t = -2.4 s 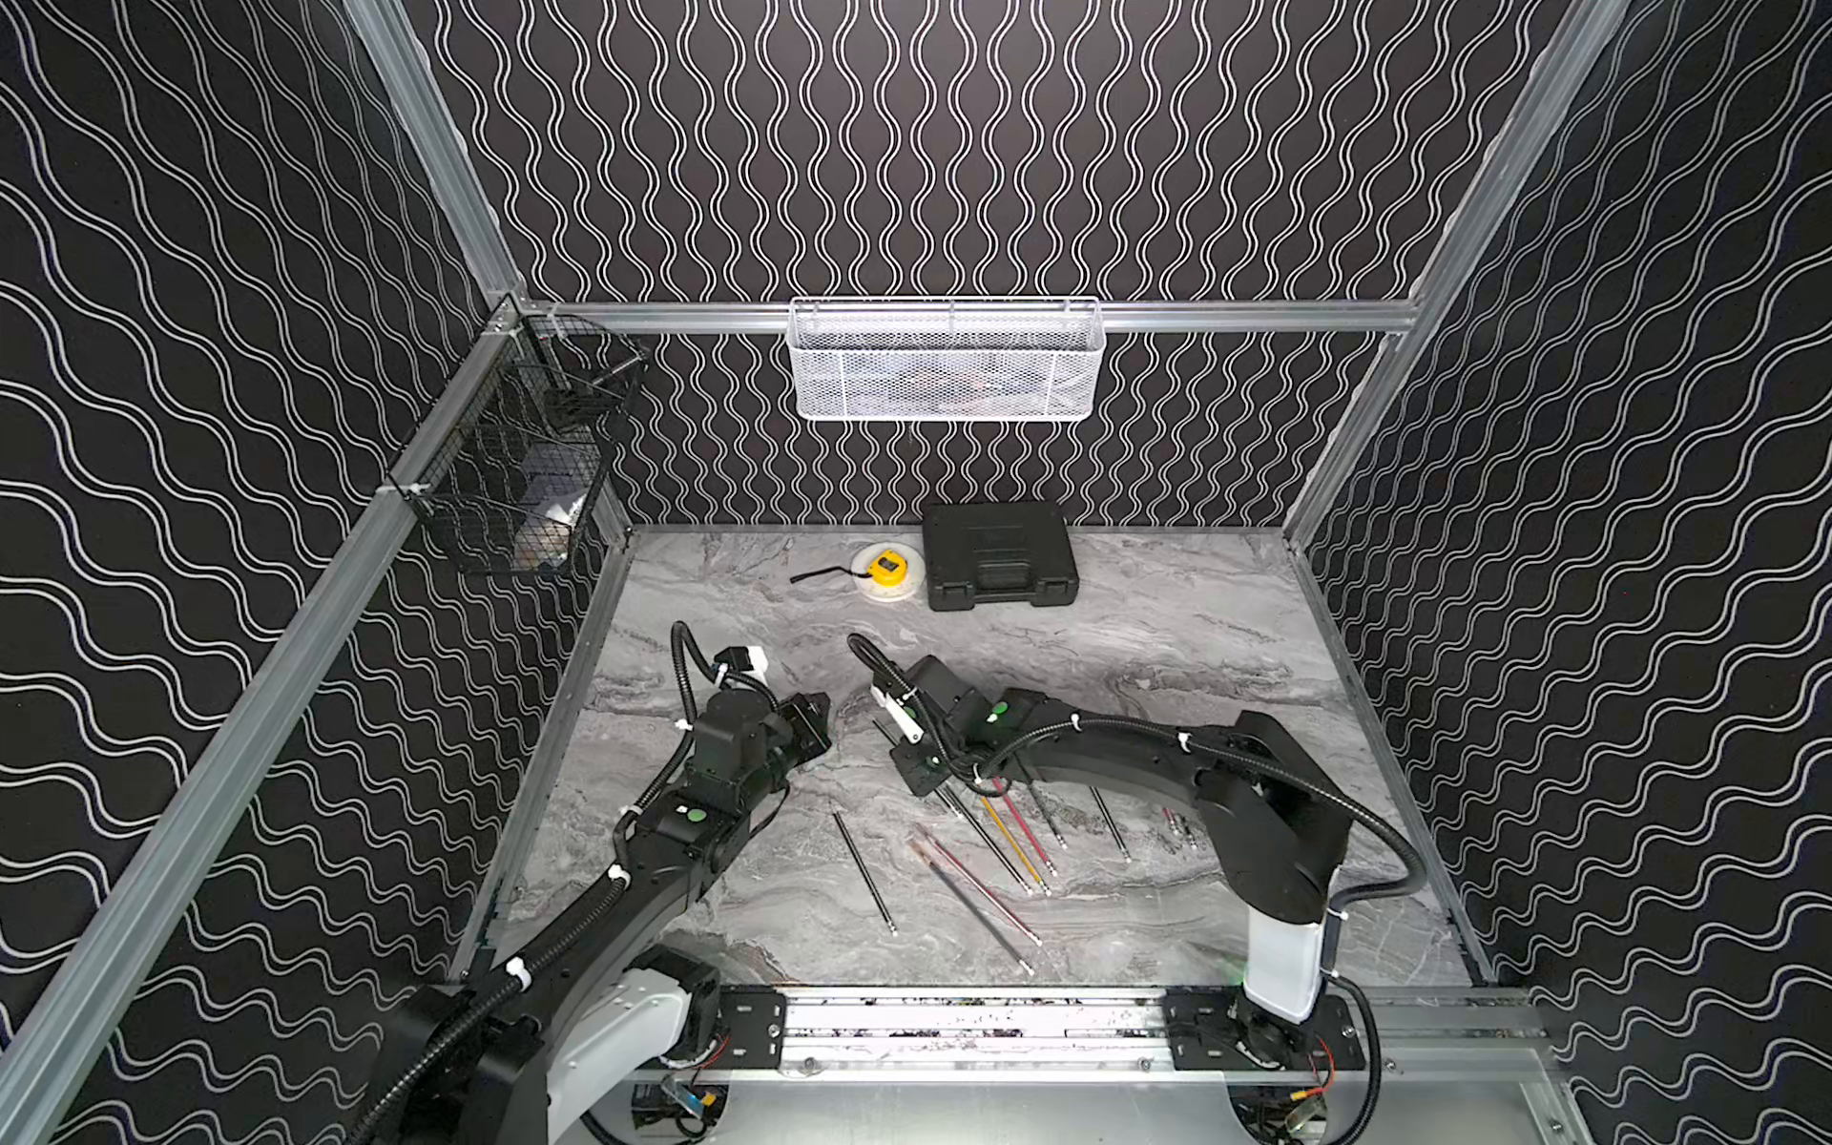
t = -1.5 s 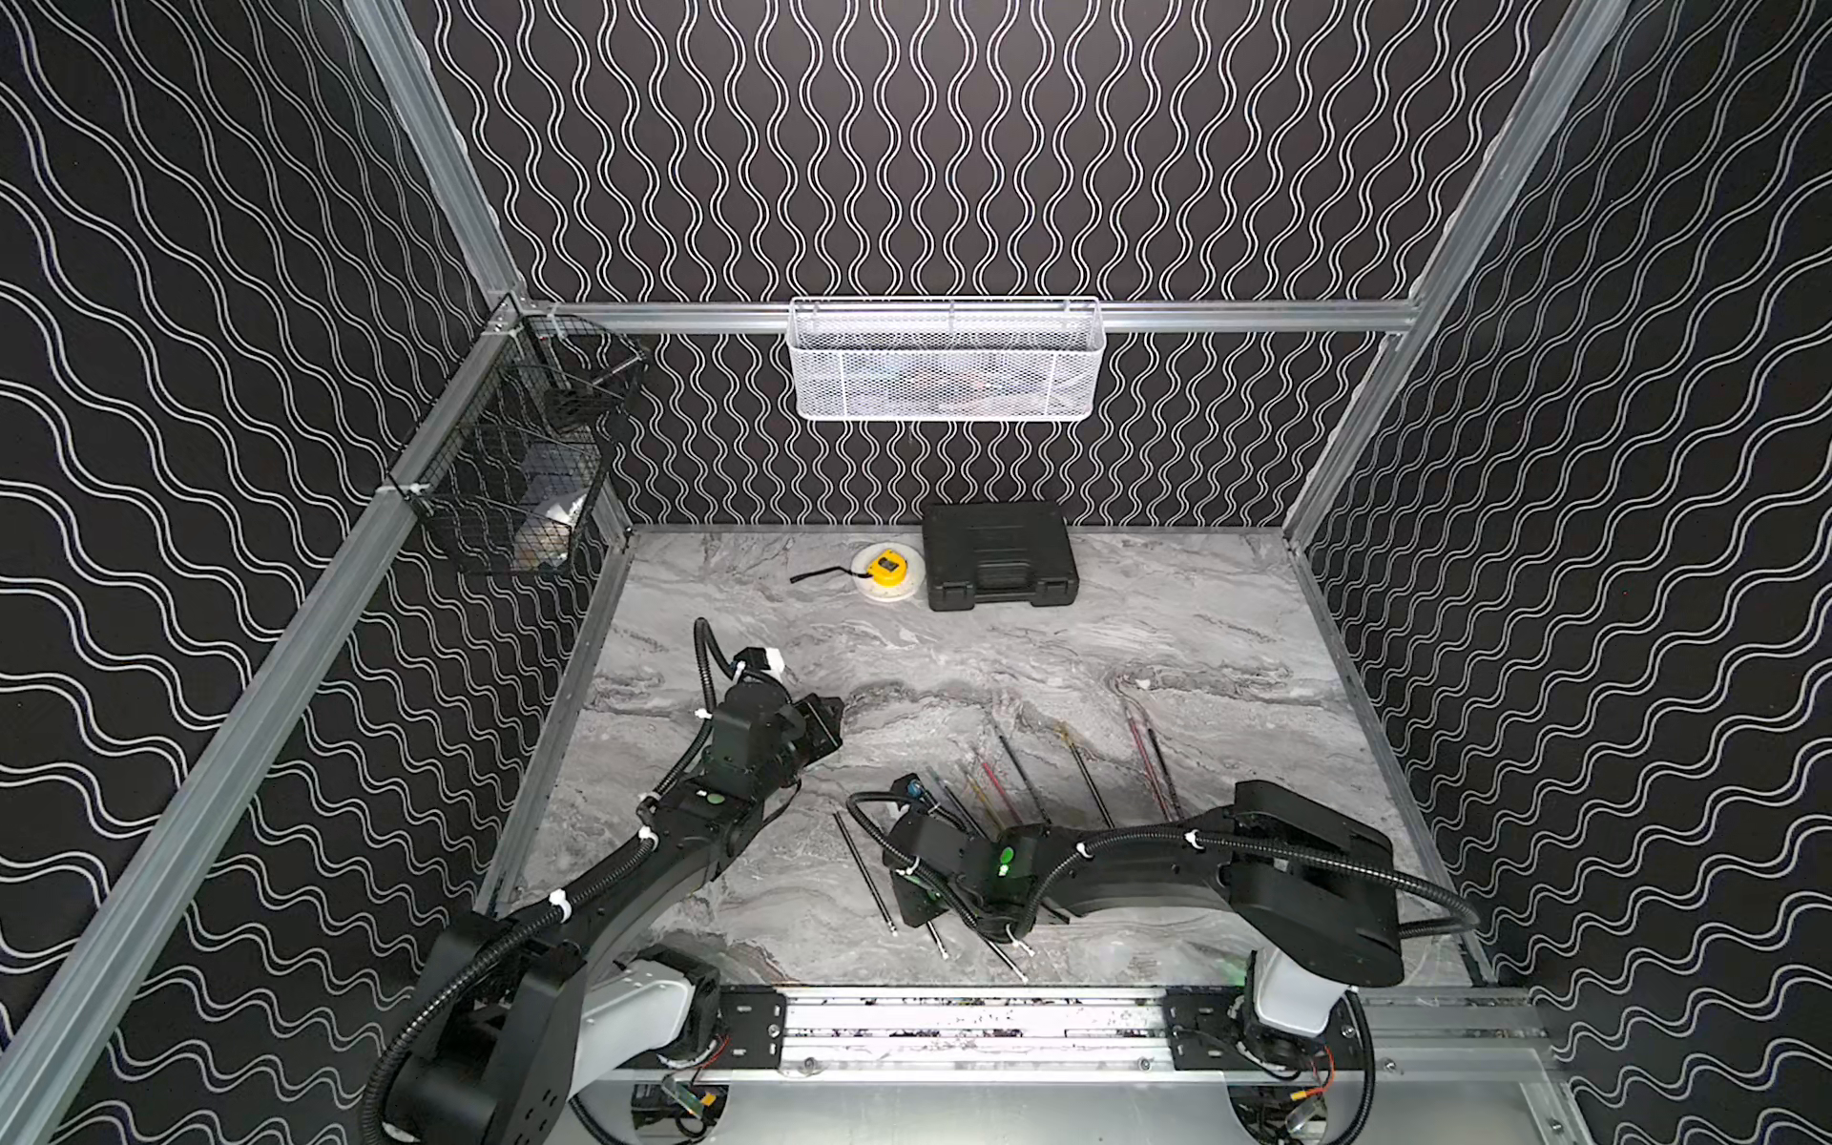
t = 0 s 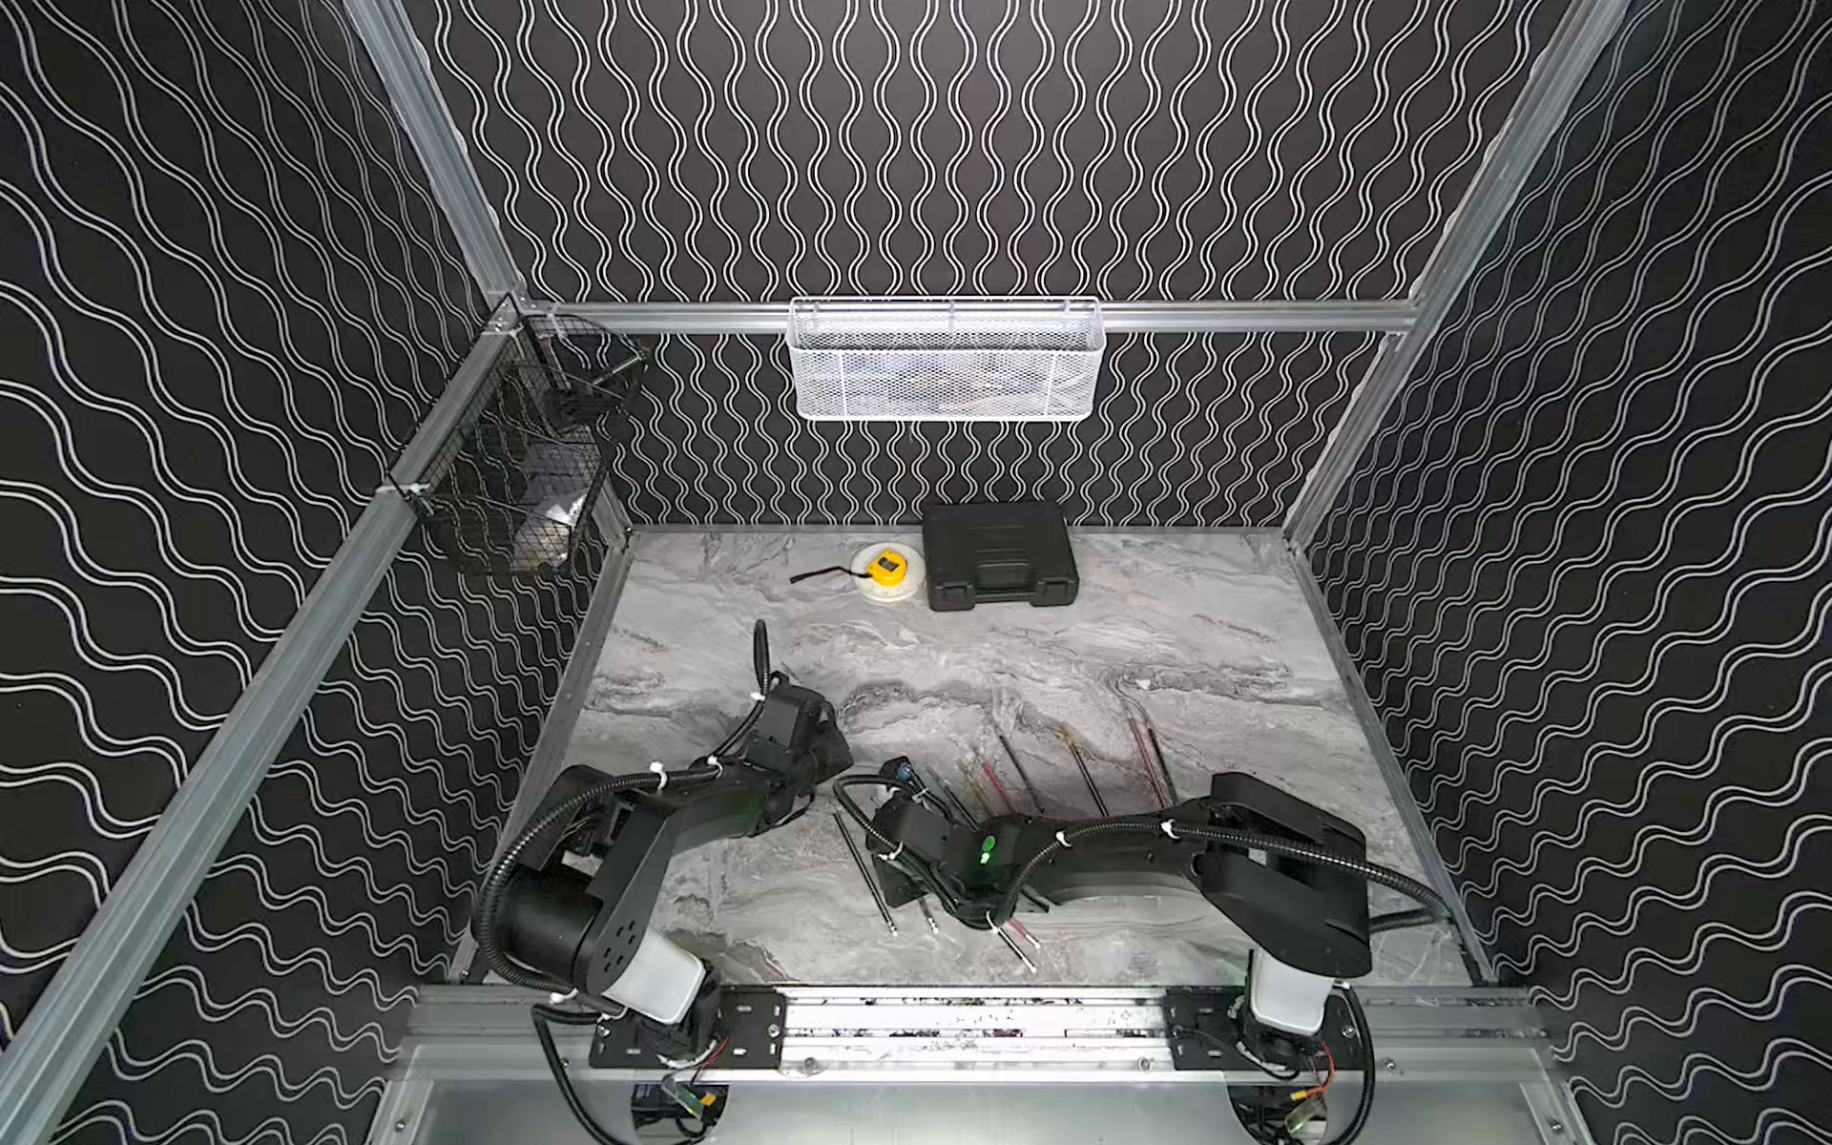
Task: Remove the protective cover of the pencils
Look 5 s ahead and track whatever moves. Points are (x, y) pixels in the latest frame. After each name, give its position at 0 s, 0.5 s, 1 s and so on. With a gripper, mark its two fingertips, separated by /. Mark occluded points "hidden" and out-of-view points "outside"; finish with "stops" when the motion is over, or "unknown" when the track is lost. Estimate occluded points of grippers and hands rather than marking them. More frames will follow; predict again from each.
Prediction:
black pencil: (979, 919) (979, 919) (979, 919) hidden hidden hidden (982, 893) (961, 864) (948, 845) (944, 836) (939, 832)
translucent pencil cap: hidden hidden (925, 853) hidden hidden hidden hidden (927, 781) (926, 777) stops
left gripper: (836, 747)/(842, 750) (832, 738)/(844, 742) (830, 709)/(843, 726) (836, 713)/(847, 730) (842, 713)/(850, 730) (847, 713)/(855, 727) (852, 713)/(861, 725) (885, 720)/(894, 730) (909, 727)/(916, 735) stops
right gripper: (884, 896)/(902, 899) (931, 899)/(948, 899) (962, 934)/(979, 931) (956, 950)/(970, 947) (953, 936)/(965, 933) (962, 924)/(972, 921) (971, 913)/(980, 910) (958, 882)/(967, 879) (948, 861)/(956, 858) (944, 851)/(952, 848) (939, 847)/(948, 844)

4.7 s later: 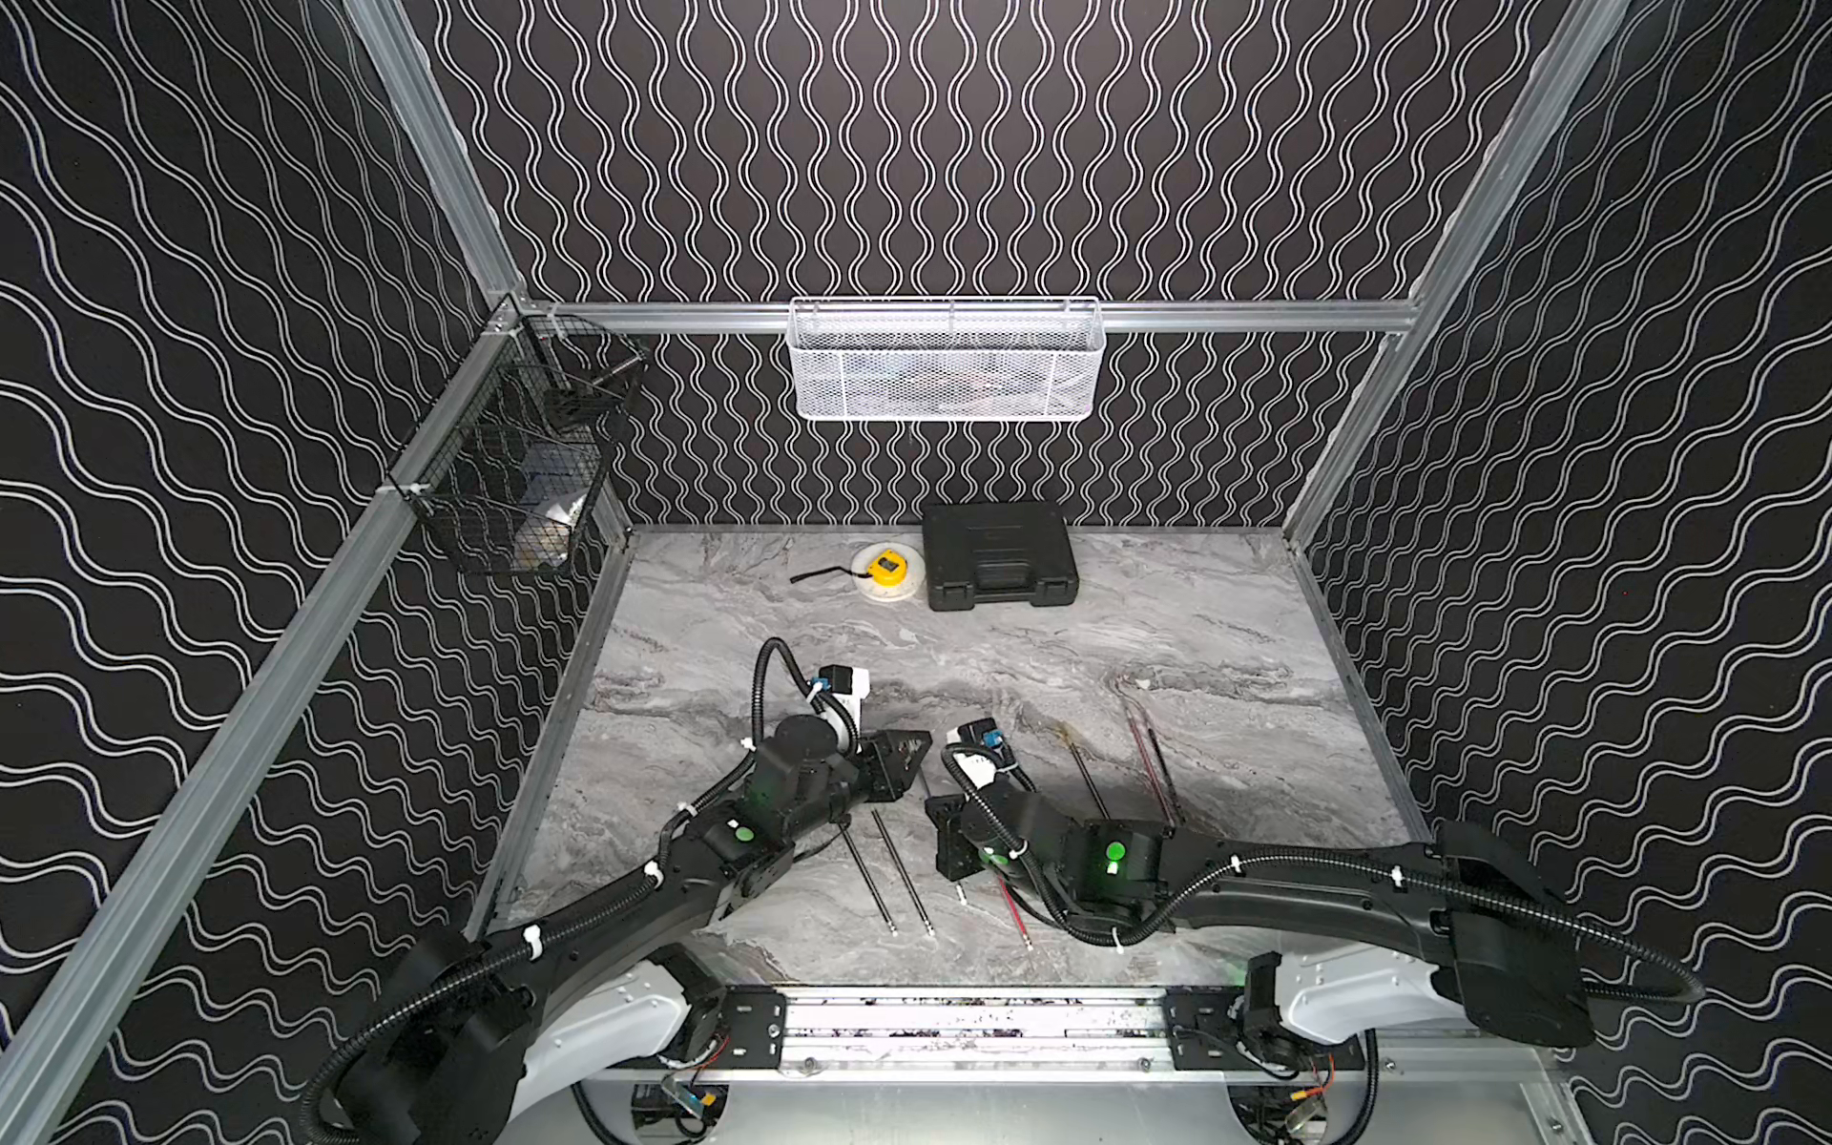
translucent pencil cap: (922, 767) (918, 765) (910, 776) (907, 783) (911, 774) (911, 763) (907, 750) (903, 738) (902, 735) hidden hidden
left gripper: (925, 733)/(930, 741) (921, 731)/(926, 739) (903, 713)/(910, 721) (894, 700)/(903, 709) (912, 711)/(920, 720) stops

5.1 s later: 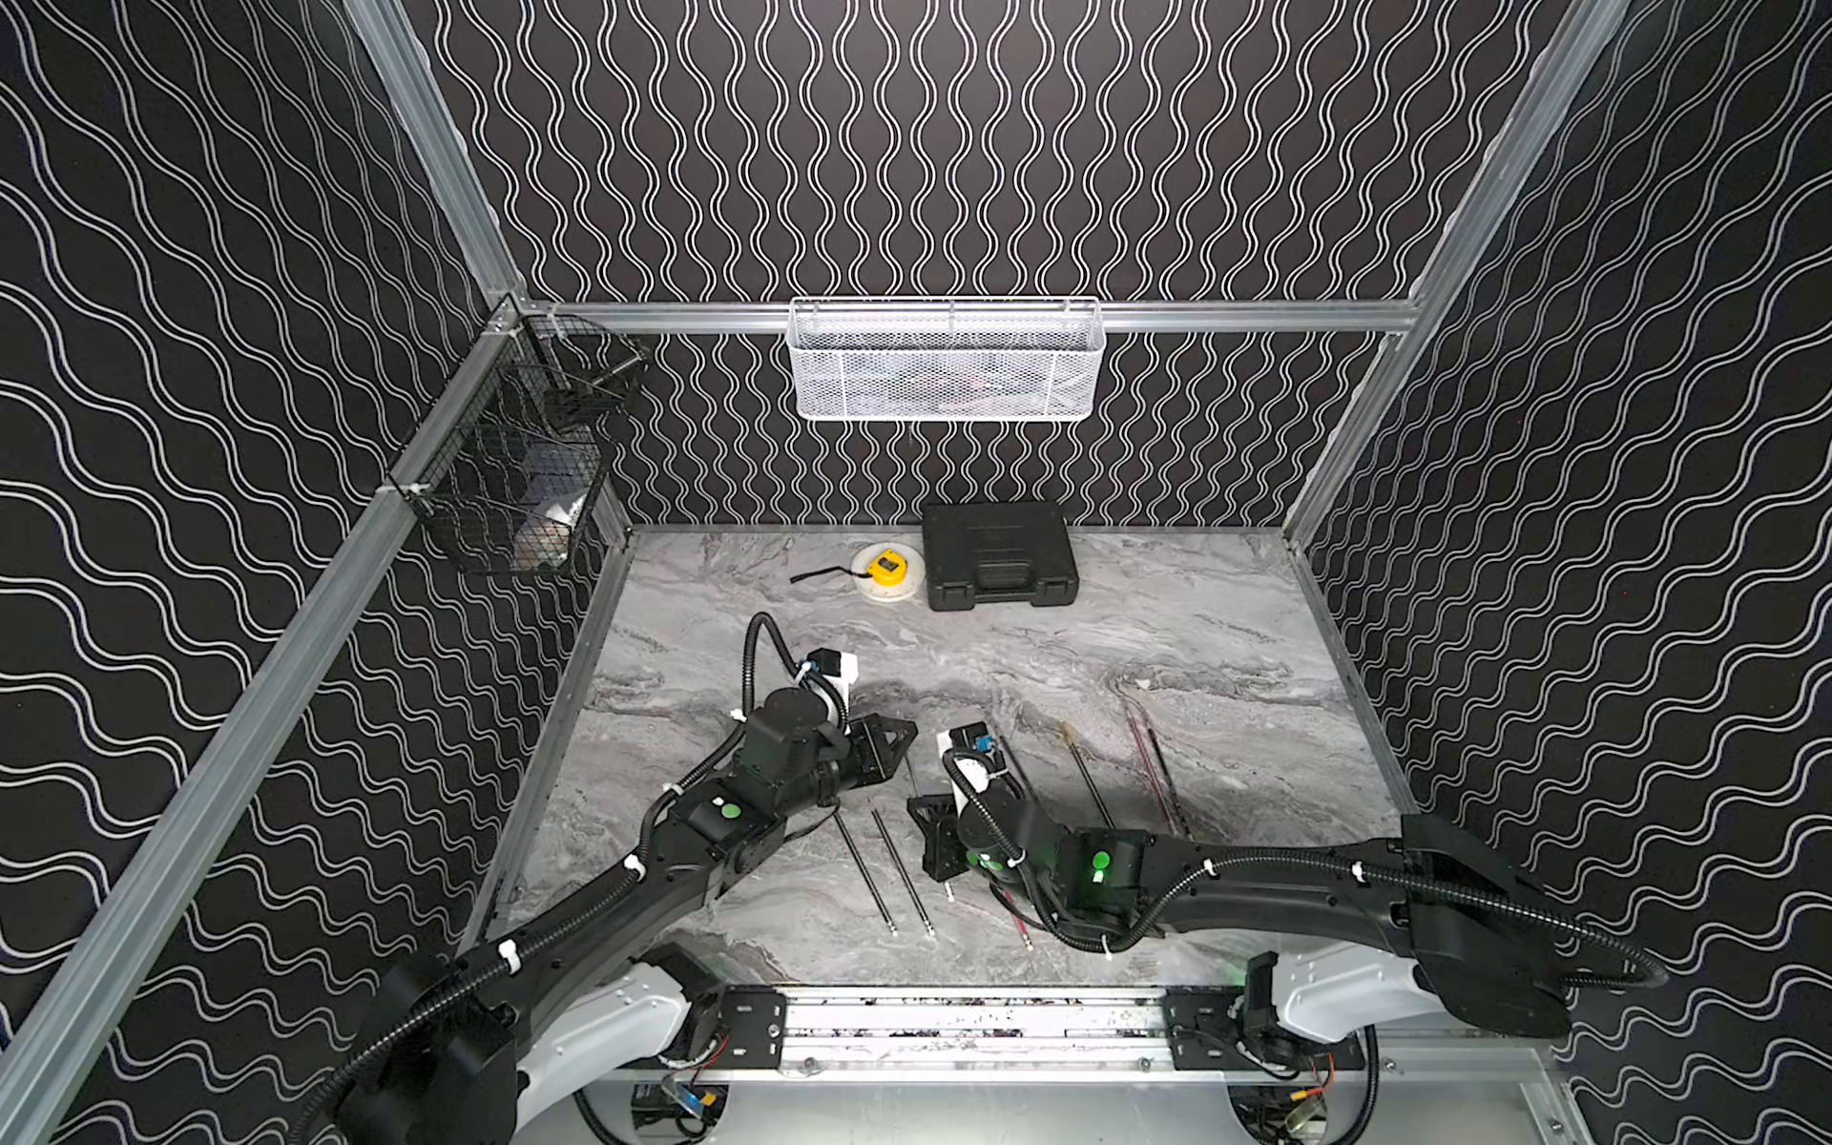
black pencil: (927, 827) (919, 827) (899, 862) (925, 874) (945, 883) stops
left gripper: (913, 724)/(916, 730) (902, 721)/(905, 727) (844, 670)/(847, 676) (840, 656)/(843, 661) (863, 699)/(867, 704) (883, 740)/(889, 743) (890, 747)/(896, 750) (888, 745)/(896, 748) (887, 735)/(897, 743) (886, 723)/(898, 734) (879, 705)/(893, 717)
right gripper: (927, 844)/(936, 842) (919, 847)/(927, 844) (907, 887)/(916, 885) (934, 899)/(942, 896) (957, 922)/(966, 919) (949, 927)/(958, 924) (944, 925)/(956, 922) (942, 925)/(956, 922) (966, 919)/(981, 916) (988, 914)/(1005, 911) (990, 916)/(1005, 913)

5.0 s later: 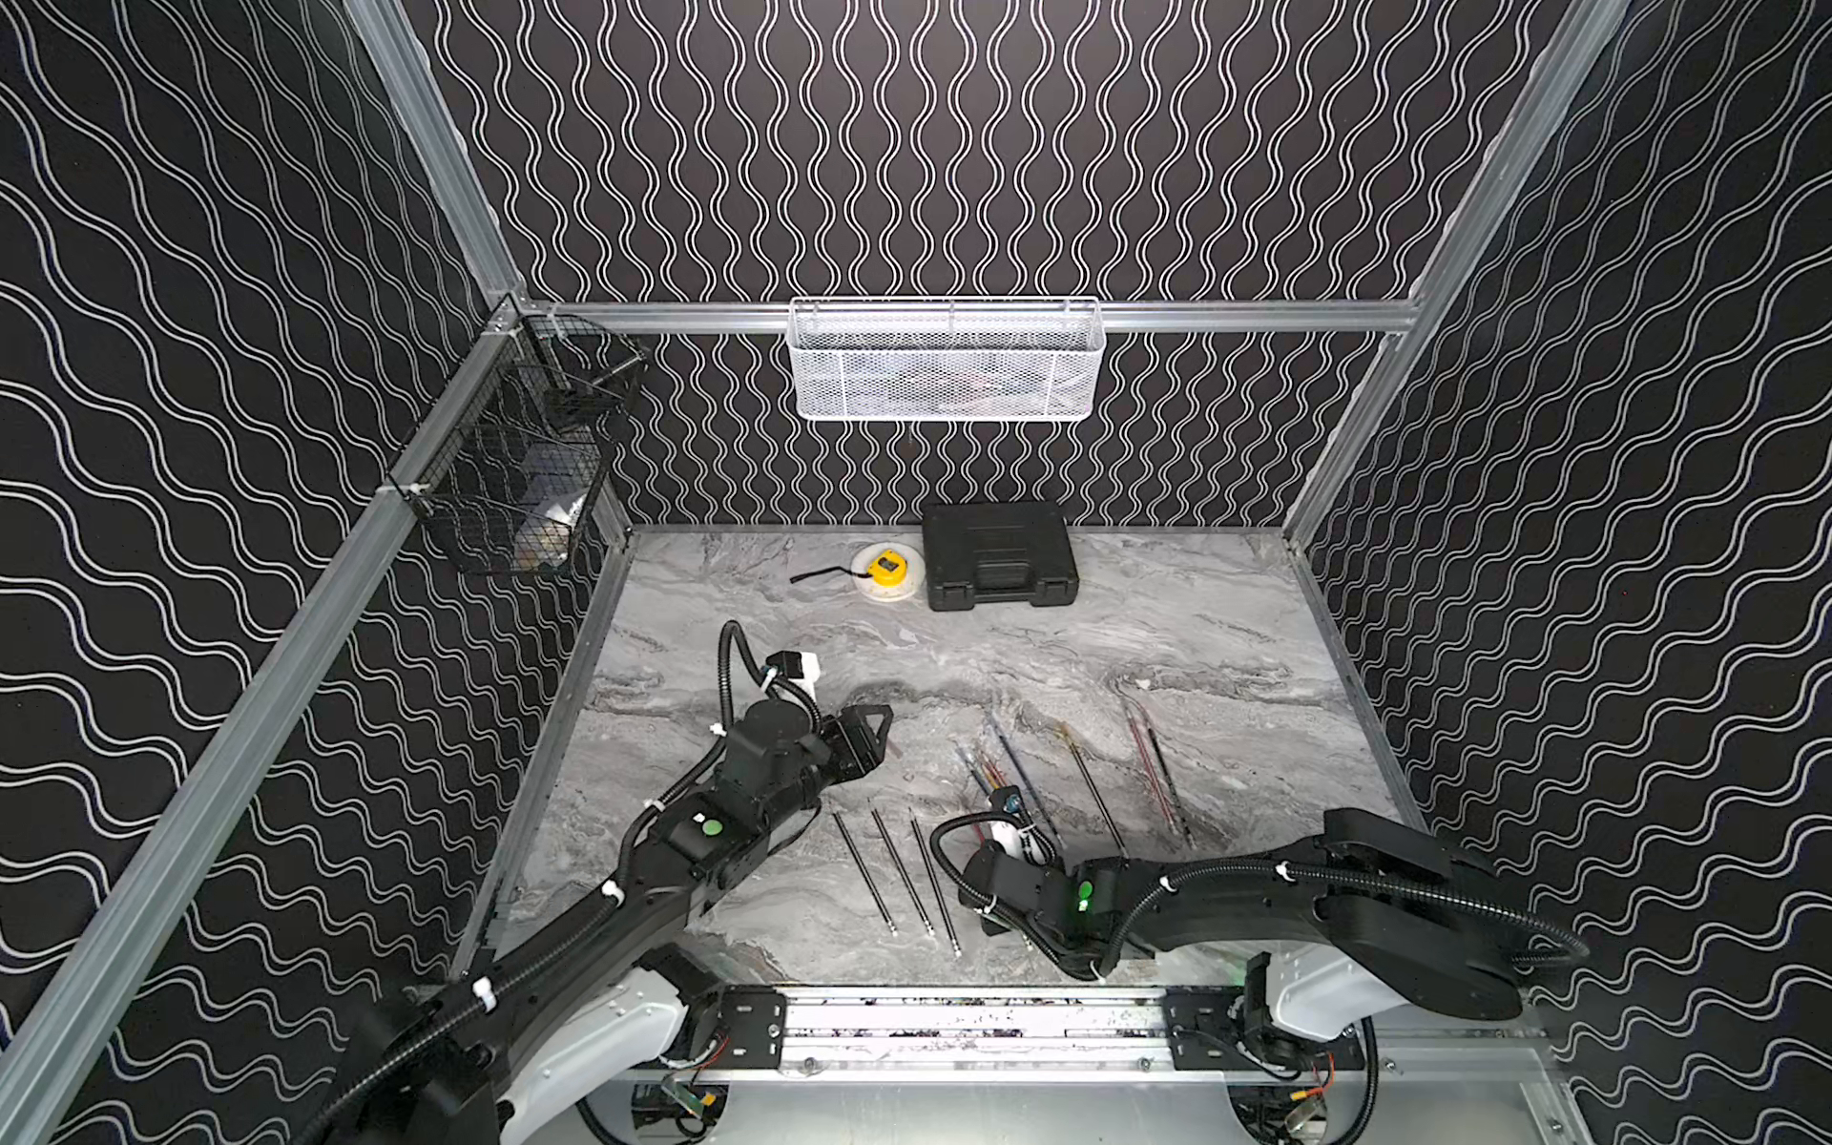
red pencil: (993, 887) (995, 888) (1003, 881) (1004, 851) (975, 839) (965, 842) stops
translucent pink pencil cap: (965, 819) (972, 822) (981, 811) (983, 777) (952, 767) (939, 771) stops
left gripper: (879, 704)/(893, 716) (882, 703)/(896, 714) (887, 708)/(901, 719) (910, 714)/(921, 725) (936, 729)/(945, 738) stops
right gripper: (990, 916)/(1005, 913) (995, 912)/(1003, 910) (1004, 902)/(1012, 899) (1007, 873)/(1016, 871) (978, 859)/(987, 856) (967, 859)/(976, 856) (966, 859)/(975, 856) stops

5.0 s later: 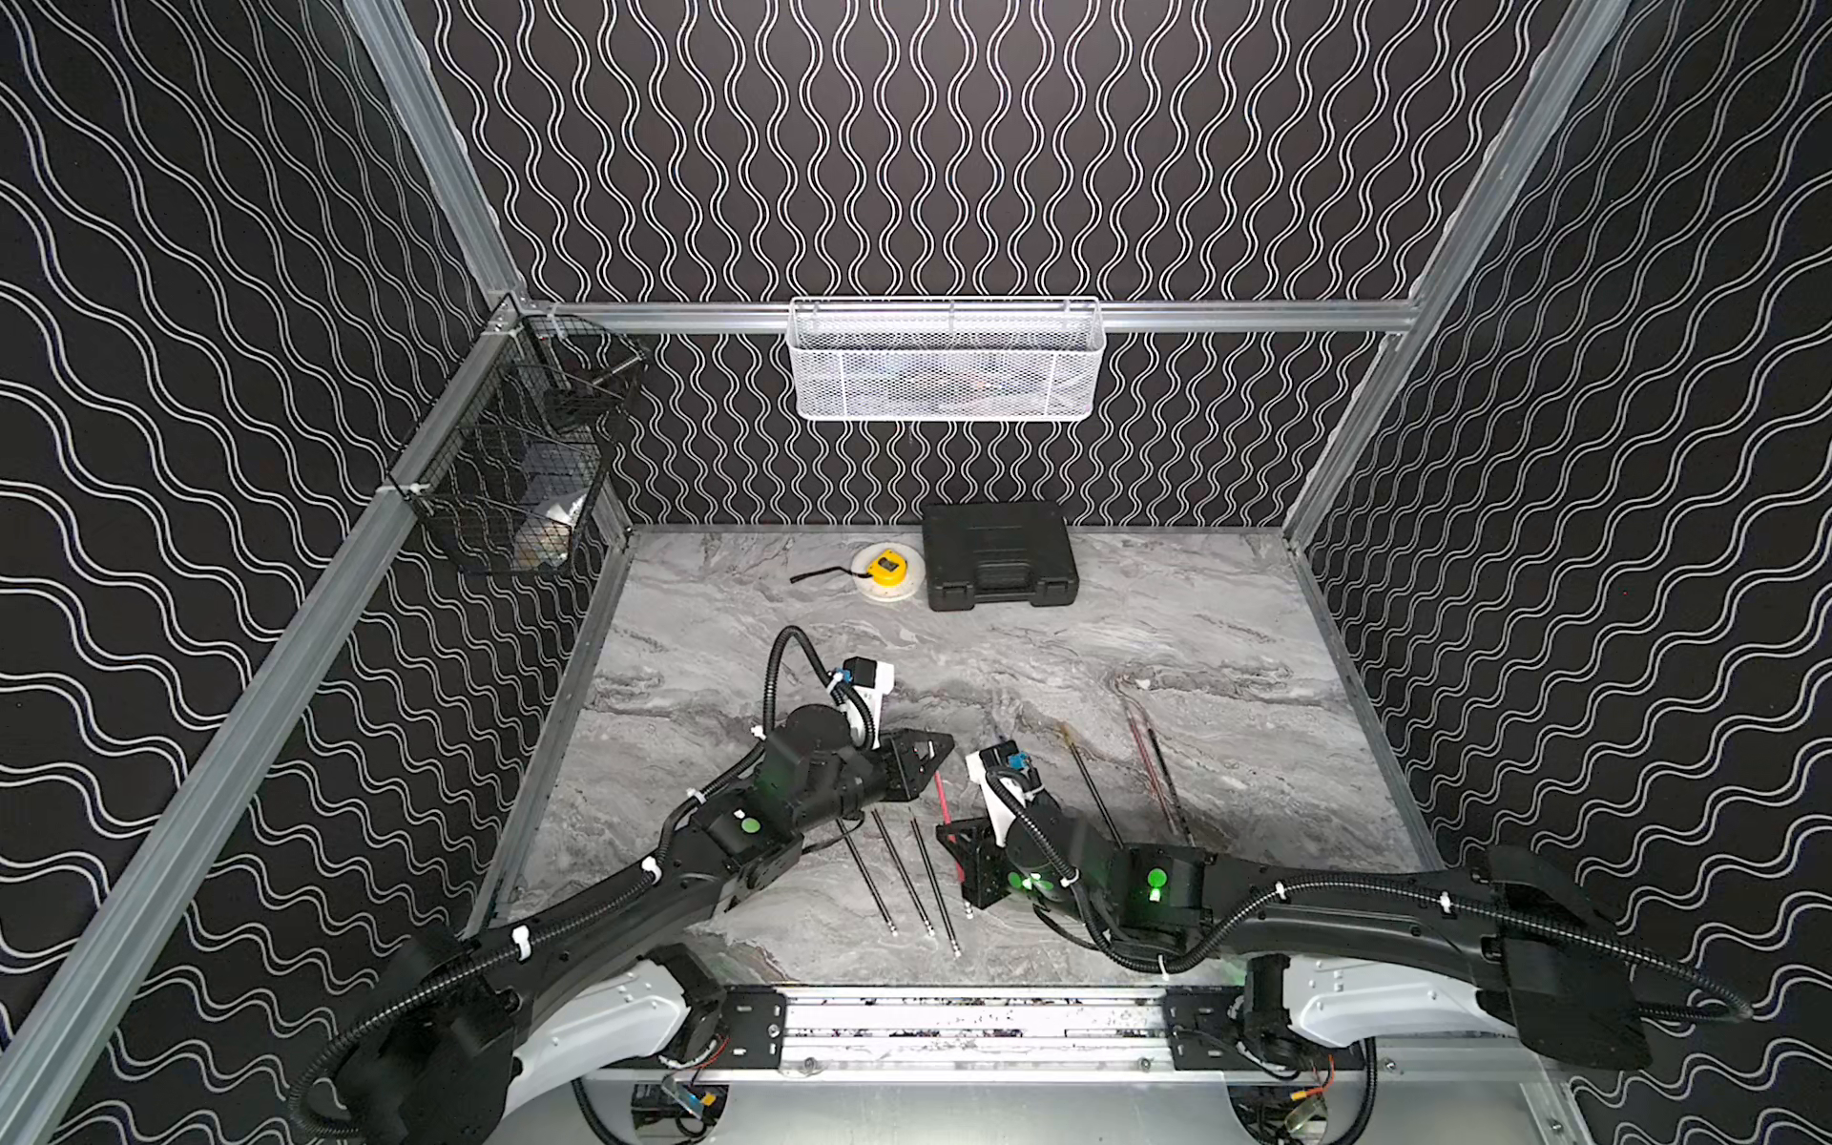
red pencil: (953, 839) (945, 830) (919, 836) (925, 864) (949, 873) (973, 882) (959, 876) stops
left gripper: (950, 736)/(953, 741) (936, 727)/(939, 733) (884, 693)/(887, 698) (867, 665)/(870, 671) (896, 690)/(900, 696) (925, 716)/(930, 721) (927, 730)/(932, 734) (927, 737)/(935, 740) (926, 739)/(936, 741) (923, 737)/(934, 739) (916, 724)/(927, 733)
right gripper: (953, 862)/(962, 859) (948, 856)/(956, 853) (936, 879)/(945, 876) (945, 905)/(953, 902) (966, 916)/(975, 913) (988, 927)/(996, 925) (975, 927)/(986, 925) (965, 915)/(978, 911) (977, 885)/(993, 880) (1000, 871)/(1017, 865) (1004, 870)/(1021, 864)

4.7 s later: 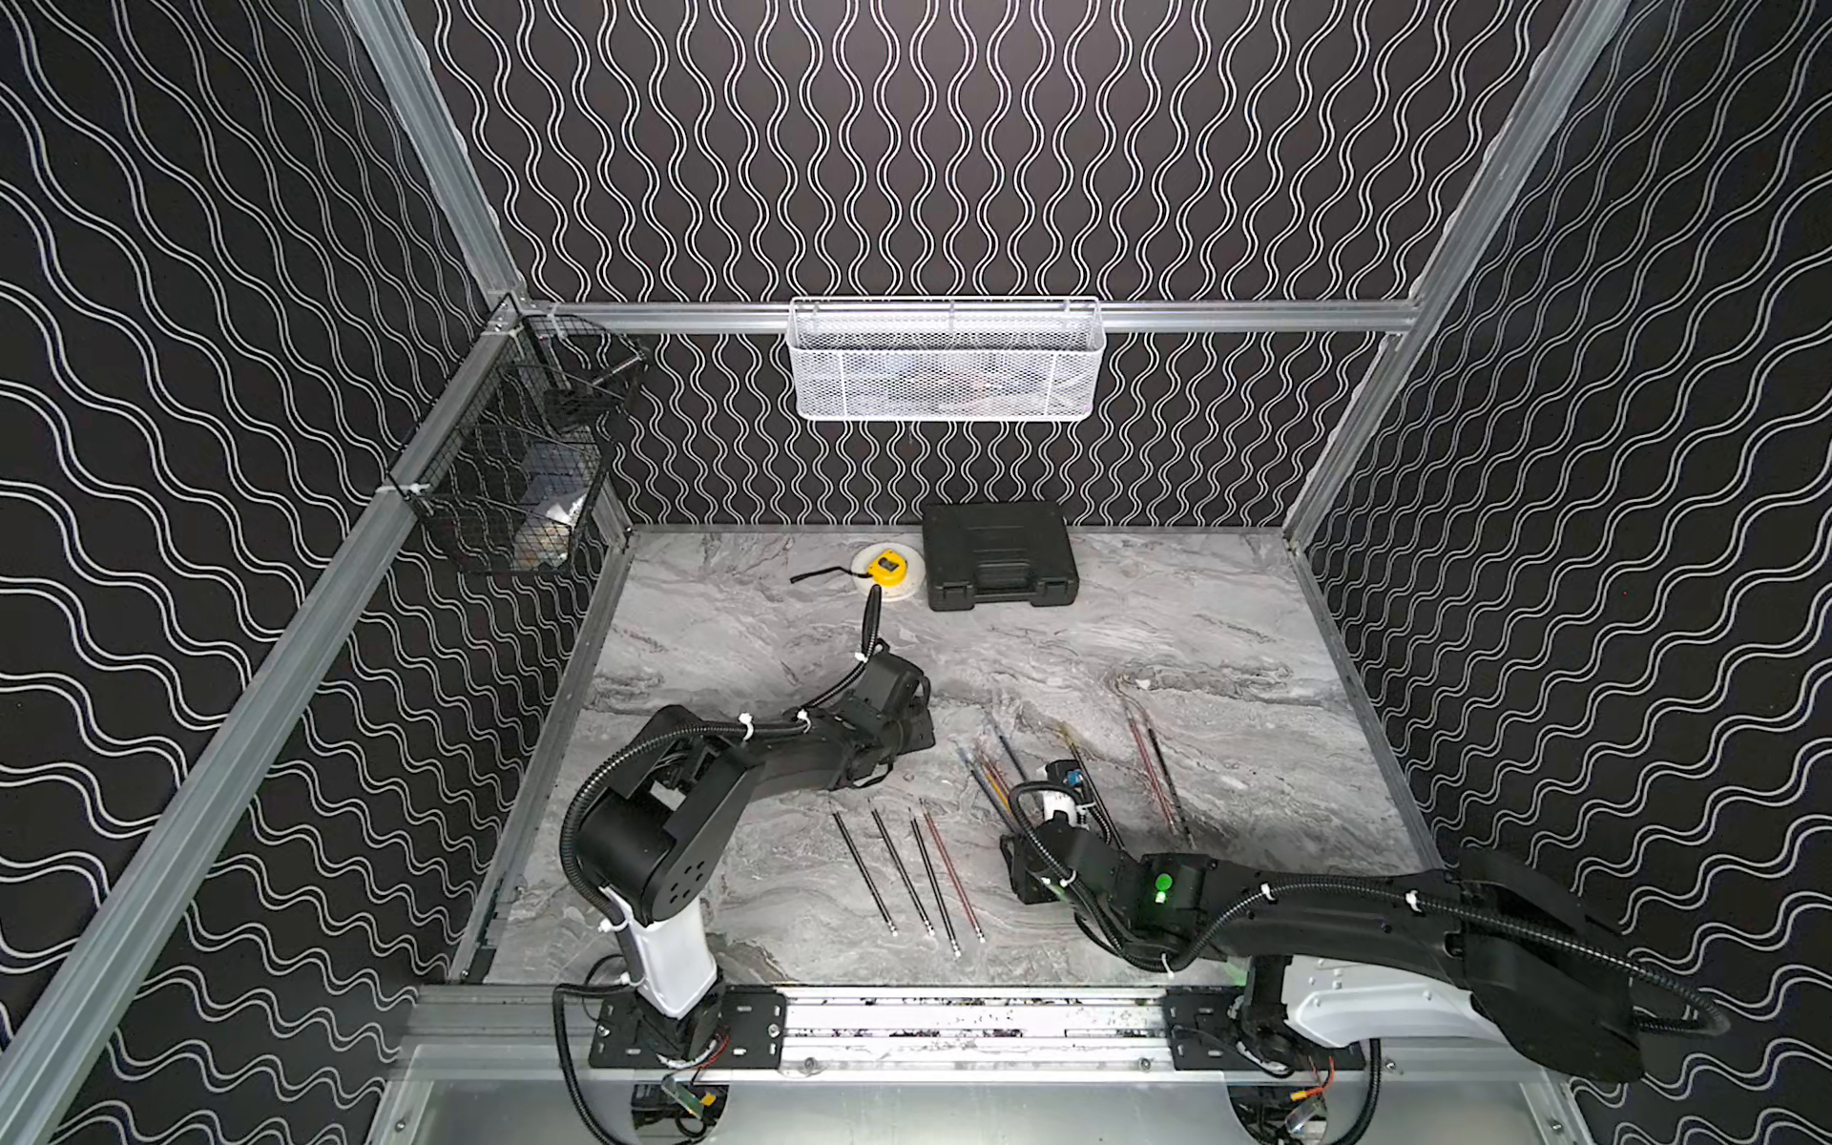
dark green pencil: (1002, 813) (1002, 813) (1002, 813) hidden (970, 836) (973, 849) (985, 844) (985, 855) (979, 882) (985, 864) (986, 863)
left gripper: (922, 736)/(933, 739) (913, 718)/(925, 730) (892, 684)/(906, 698) (872, 697)/(886, 709) (876, 744)/(887, 755) (916, 712)/(927, 724) (927, 729)/(937, 738) (958, 749)/(967, 760) (956, 767)/(965, 779) (966, 759)/(975, 768) (967, 758)/(975, 767)
right gripper: (1008, 870)/(1025, 864) (1002, 870)/(1019, 864) (989, 870)/(1006, 864) (972, 865)/(986, 859) (965, 854)/(977, 851) (967, 850)/(976, 847) (982, 841)/(990, 838) (979, 849)/(988, 846) (973, 873)/(982, 870) (979, 862)/(988, 859) (980, 856)/(989, 853)

